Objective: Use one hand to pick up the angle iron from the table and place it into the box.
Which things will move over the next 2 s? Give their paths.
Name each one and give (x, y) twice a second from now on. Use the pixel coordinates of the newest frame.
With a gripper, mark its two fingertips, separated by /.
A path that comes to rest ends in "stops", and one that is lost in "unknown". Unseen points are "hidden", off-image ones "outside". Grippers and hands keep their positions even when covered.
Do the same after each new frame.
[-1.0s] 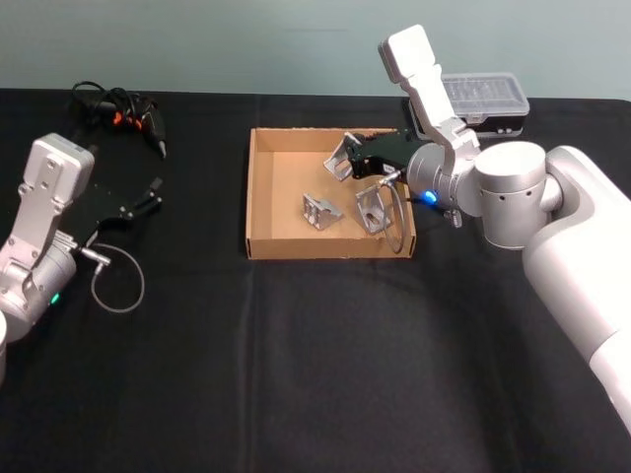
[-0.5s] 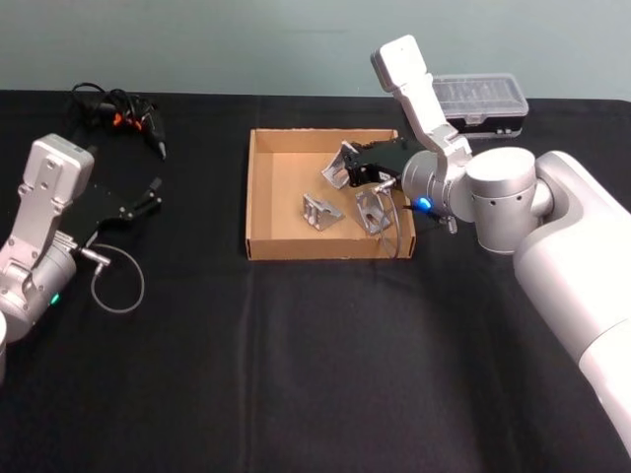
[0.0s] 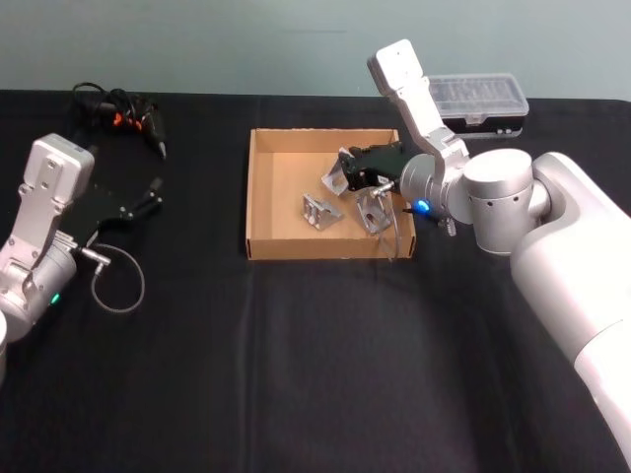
robot's right gripper: (344, 159)/(350, 156) (335, 162)/(362, 147) (326, 160)/(372, 134) (349, 154)/(400, 127) (400, 173)/(454, 148)

